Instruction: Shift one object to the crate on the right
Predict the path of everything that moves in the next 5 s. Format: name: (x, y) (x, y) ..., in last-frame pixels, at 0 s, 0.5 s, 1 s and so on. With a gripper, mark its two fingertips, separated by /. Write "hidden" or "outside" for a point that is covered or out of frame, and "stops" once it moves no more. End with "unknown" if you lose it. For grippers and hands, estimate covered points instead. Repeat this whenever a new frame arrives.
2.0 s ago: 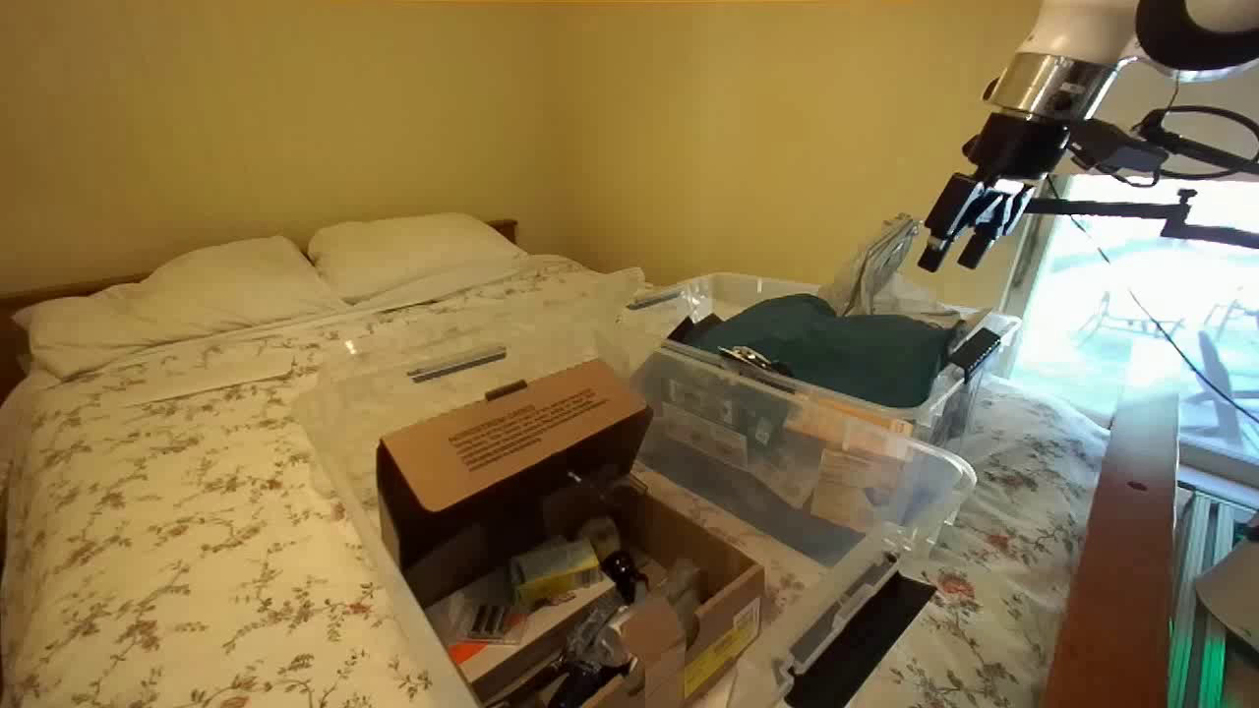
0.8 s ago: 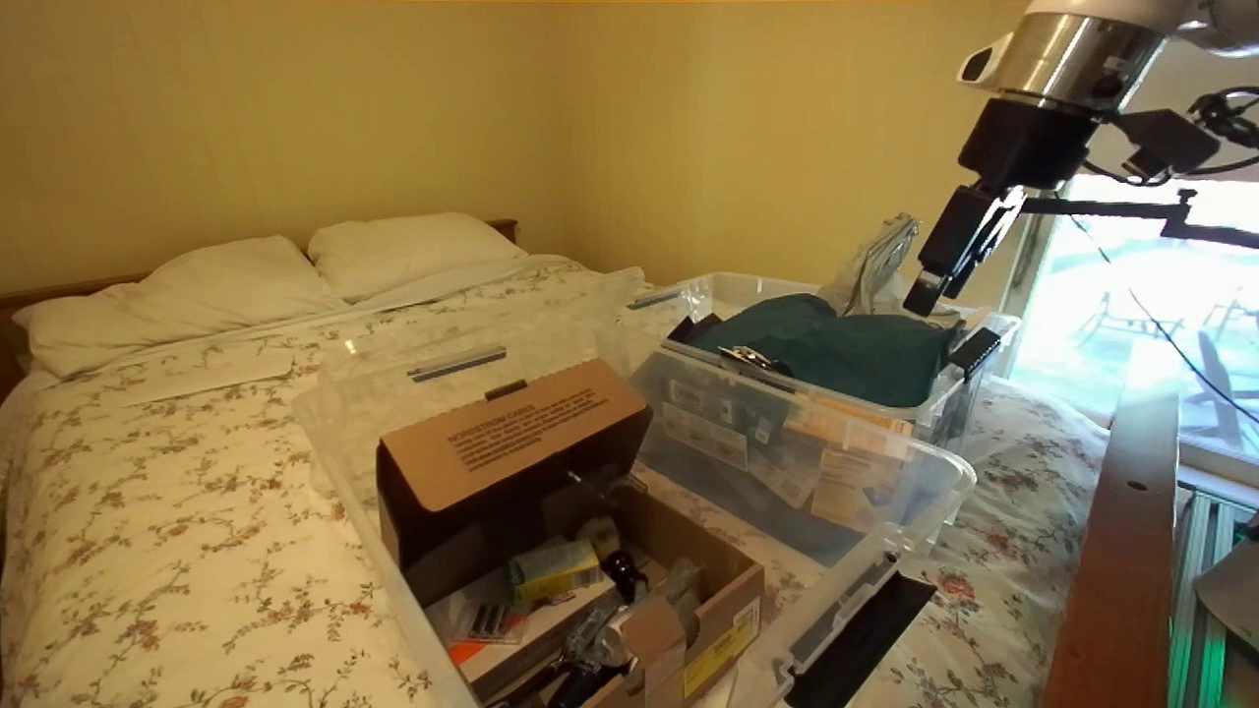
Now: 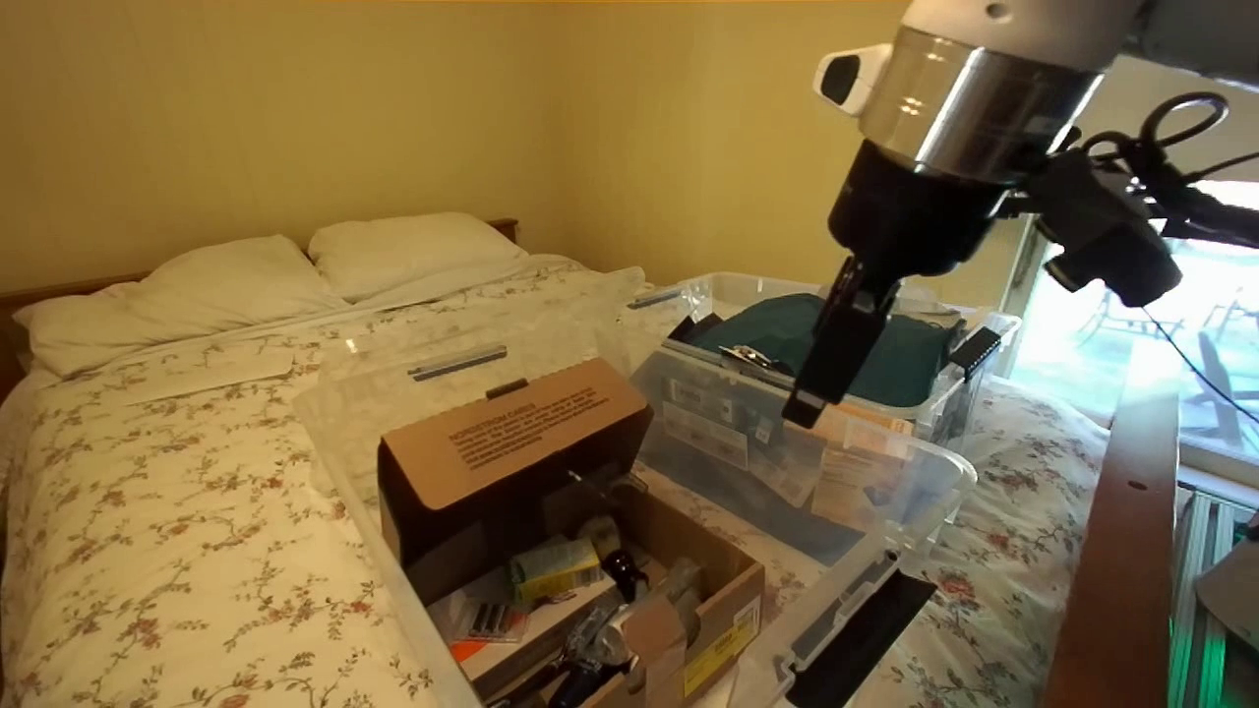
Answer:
gripper: (820, 349)/(791, 412) (772, 337)/(737, 397) (798, 507)/(745, 592) (672, 617)/(579, 702) (622, 478)/(532, 538) (640, 472)/(554, 524) (680, 479)/(604, 523) (644, 516)/(555, 559) (656, 523)/(582, 563) (649, 529)/(580, 566) (653, 534)/(586, 575)

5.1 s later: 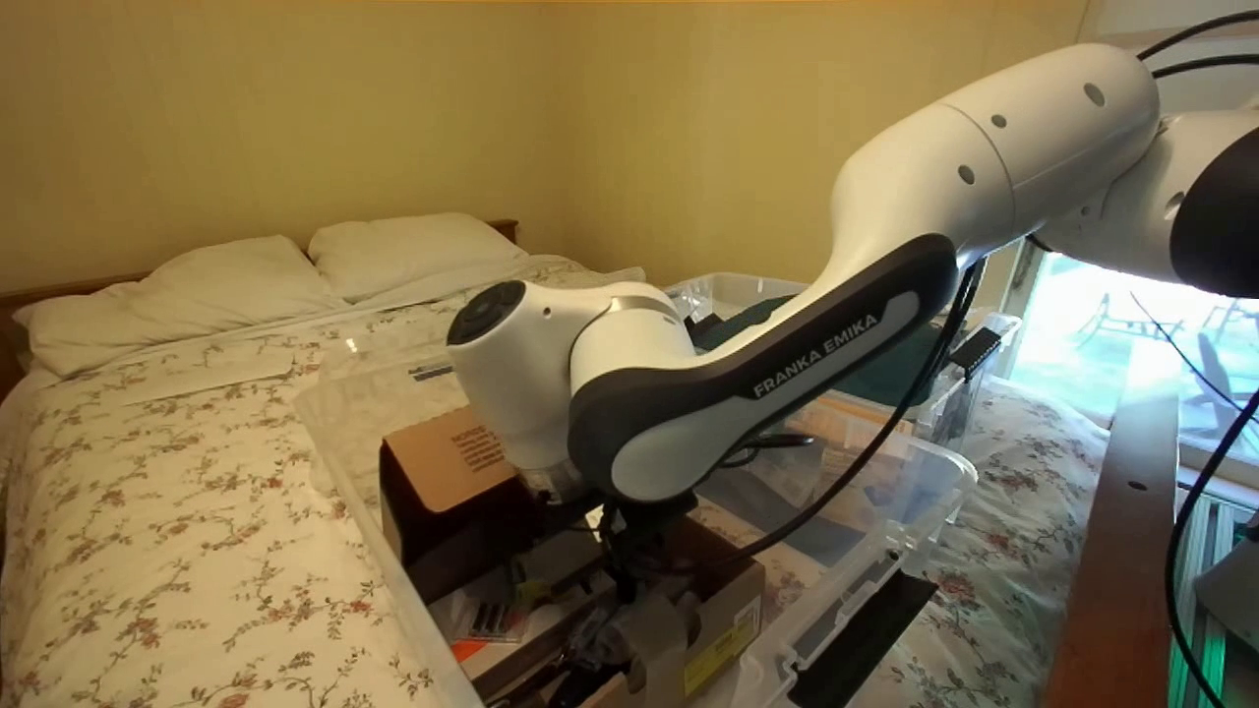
gripper: (654, 537)/(588, 579) (658, 557)/(598, 603) (641, 573)/(604, 600) (645, 571)/(631, 582) (660, 553)/(621, 587) (647, 568)/(595, 607) (636, 579)/(604, 604) (594, 561)/(594, 561) (615, 538)/(599, 543) (650, 561)/(595, 582) (650, 544)/(581, 572)

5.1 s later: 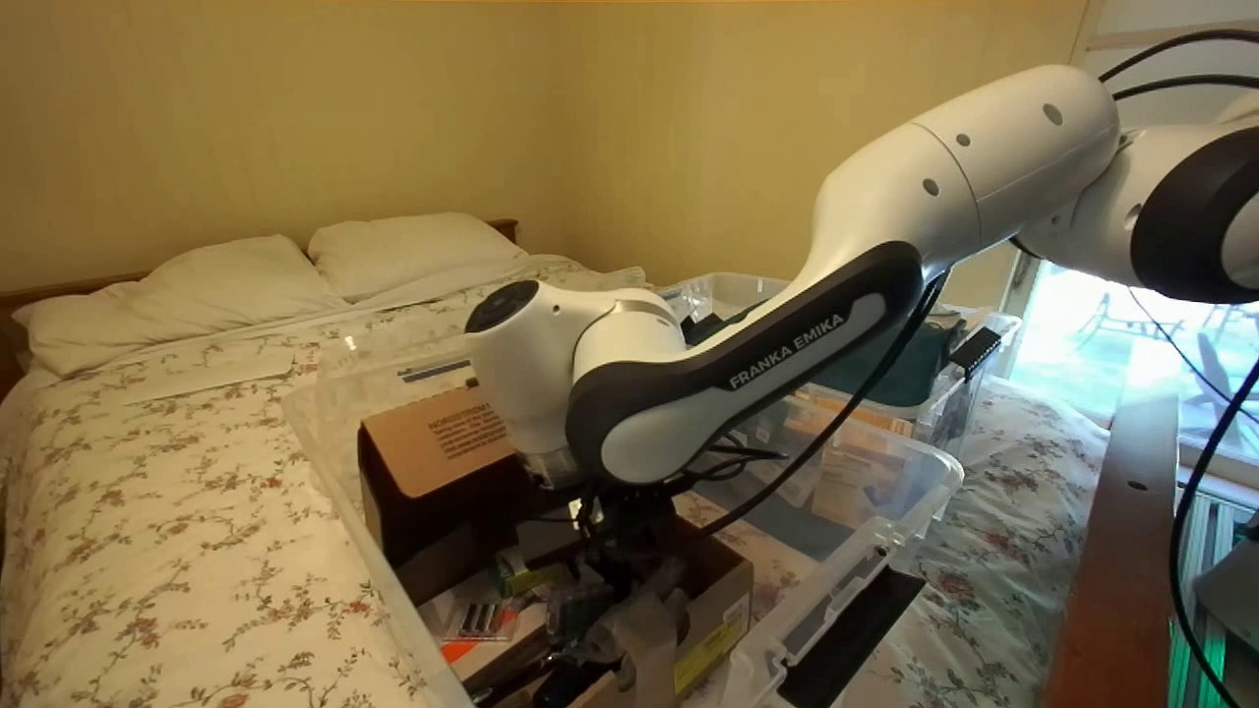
clear plastic crate: (616, 523) (616, 523) (616, 523) (616, 523) (620, 522) (626, 520) (638, 515) stops
gripper: (647, 540)/(579, 568) (649, 538)/(587, 575) (645, 533)/(586, 574) (650, 530)/(593, 574) (651, 529)/(598, 575) (660, 528)/(608, 576) (688, 522)/(638, 570) (700, 525)/(650, 574) (692, 553)/(635, 603) (664, 570)/(599, 605) (669, 547)/(607, 580)

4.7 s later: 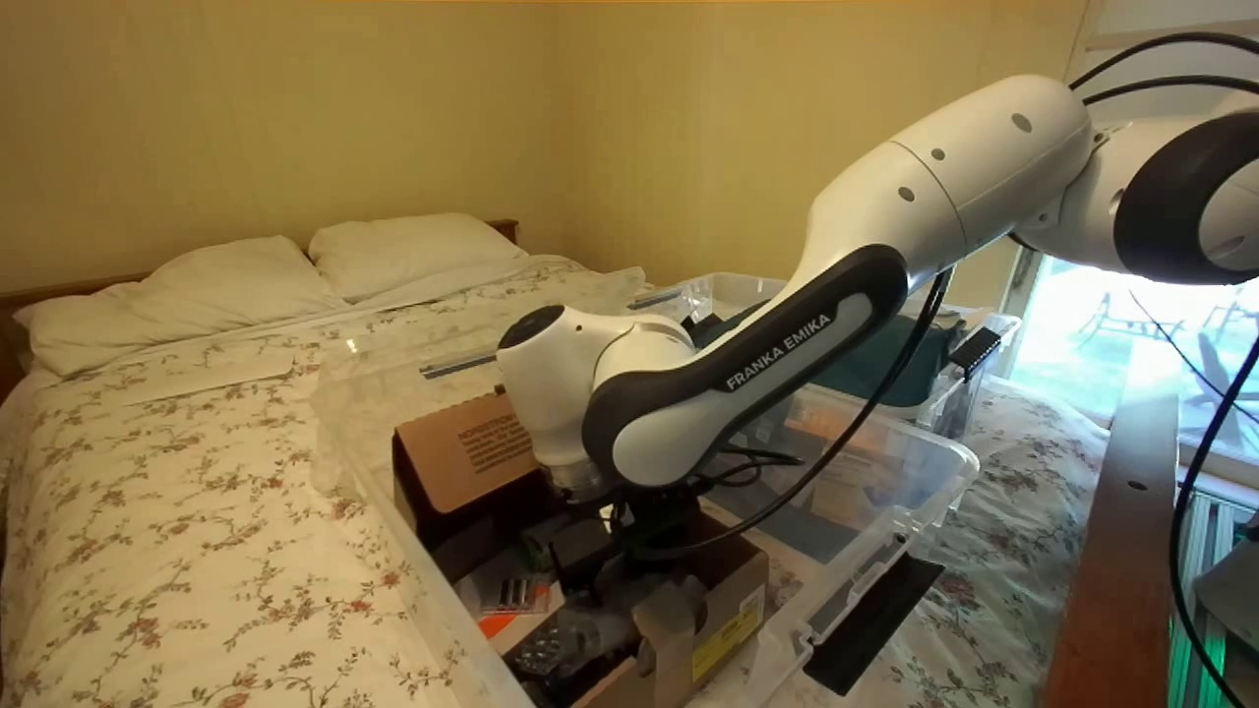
gripper: (666, 564)/(602, 597) (669, 544)/(609, 580) (650, 551)/(616, 577) (649, 550)/(645, 553) (651, 520)/(648, 522) (671, 528)/(637, 550) (661, 540)/(596, 573) (670, 544)/(608, 573) (651, 561)/(604, 586) (639, 579)/(613, 591) (632, 535)/(603, 539)

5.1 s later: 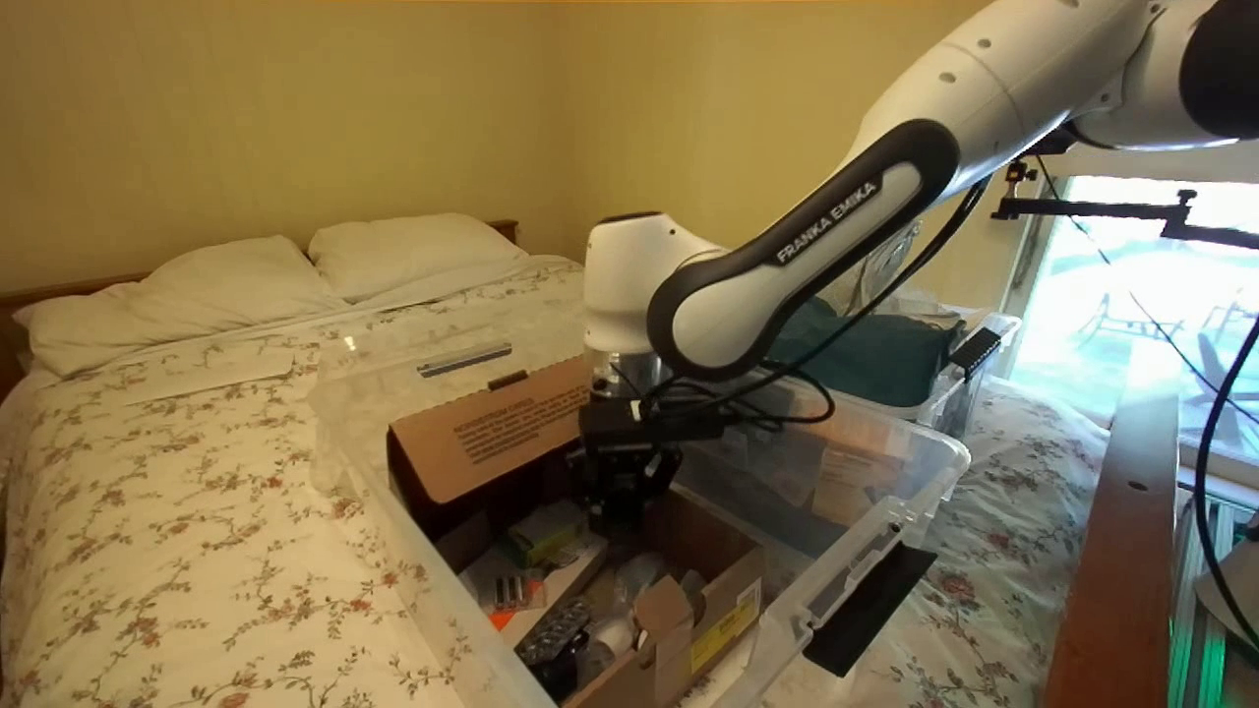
shaving brush with black handle: (624, 517) (679, 484) (683, 521) (627, 590) stops
gripper: (635, 524)/(606, 527) (691, 465)/(659, 464) (738, 402)/(704, 396) (750, 370)/(695, 359) (728, 456)/(643, 457) (653, 514)/(576, 539) (631, 520)/(563, 555) (622, 517)/(582, 570) (602, 573)/(588, 642) (574, 569)/(556, 635) (588, 563)/(578, 627)

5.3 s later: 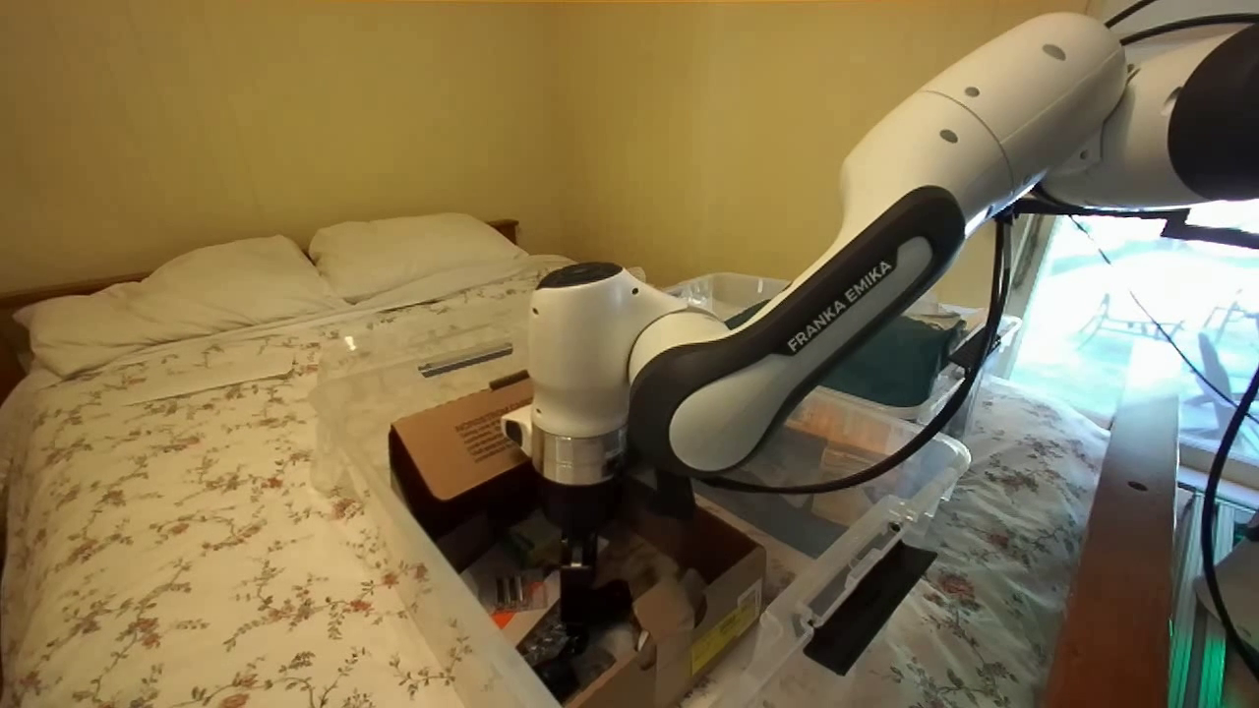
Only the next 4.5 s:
shaving brush with black handle: (627, 590) (631, 588) (634, 573) (636, 556) (630, 506) (659, 410) (720, 302) (753, 228) (730, 279) (712, 323)
gripper: (583, 563)/(577, 628) (586, 559)/(591, 613) (603, 581)/(606, 606) (607, 555)/(602, 577) (591, 489)/(575, 502) (624, 397)/(604, 399) (709, 294)/(688, 286) (766, 225)/(746, 213) (772, 179)/(739, 164) (779, 242)/(715, 232)

